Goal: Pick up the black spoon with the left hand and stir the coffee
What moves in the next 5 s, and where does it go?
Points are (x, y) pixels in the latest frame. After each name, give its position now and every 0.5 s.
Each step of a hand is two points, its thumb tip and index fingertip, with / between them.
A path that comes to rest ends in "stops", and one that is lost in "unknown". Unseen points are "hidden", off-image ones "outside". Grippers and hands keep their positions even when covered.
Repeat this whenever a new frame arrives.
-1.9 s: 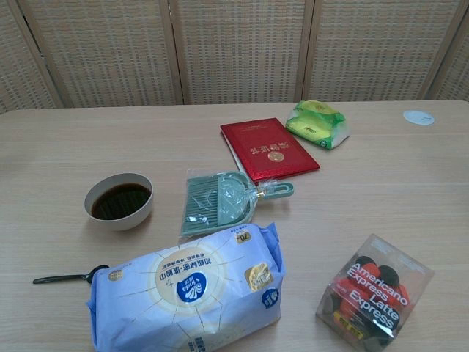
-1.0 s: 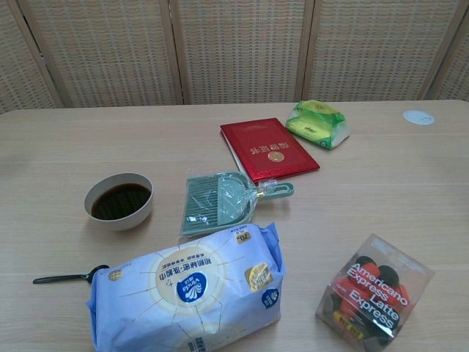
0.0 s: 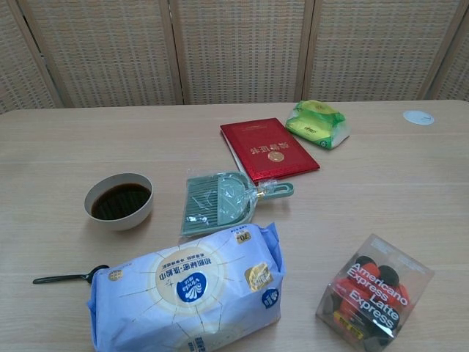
black spoon: (72, 277) (72, 277) (72, 277) (72, 277) (72, 277) (72, 277) (72, 277) (70, 277) (65, 280) (58, 274) (56, 228)
left robot hand: outside (1, 244)/(24, 220) (24, 261)/(39, 243) (37, 276)/(48, 259) (41, 286)/(52, 271) (45, 288)/(54, 274) (46, 286)/(53, 276) (43, 288)/(46, 281) (40, 287)/(41, 280) (33, 276)/(35, 269) (31, 221)/(34, 215)

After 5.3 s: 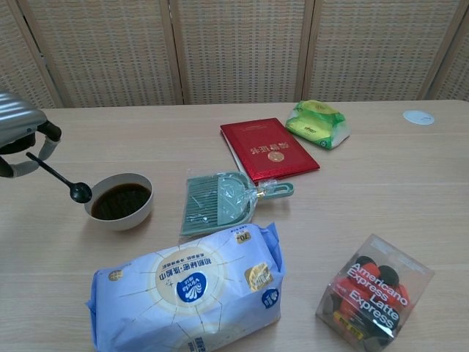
black spoon: (61, 178) (84, 190) (111, 184) (117, 191) (124, 188) (124, 188) (123, 192) (117, 188) (115, 194) (126, 188) (124, 189)
left robot hand: (37, 164)/(41, 158) (70, 167)/(75, 161) (94, 160)/(100, 155) (104, 168)/(110, 164) (111, 167)/(116, 162) (112, 167)/(117, 163) (112, 171)/(117, 166) (102, 167)/(108, 162) (103, 175)/(109, 171) (113, 169)/(119, 165) (111, 171)/(117, 167)

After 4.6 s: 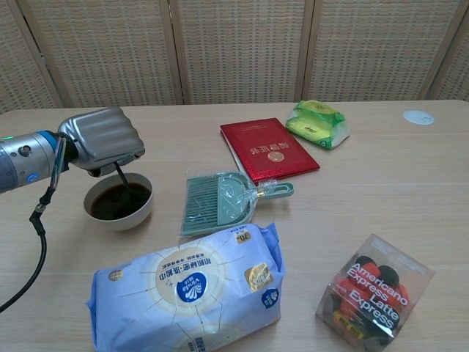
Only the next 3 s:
black spoon: (128, 186) (123, 190) (123, 187) (121, 186) (118, 193) stops
left robot hand: (114, 167)/(120, 163) (111, 172)/(116, 168) (107, 172)/(113, 167) (103, 173)/(108, 166) (80, 166)/(92, 148) (54, 152)/(76, 122) outside

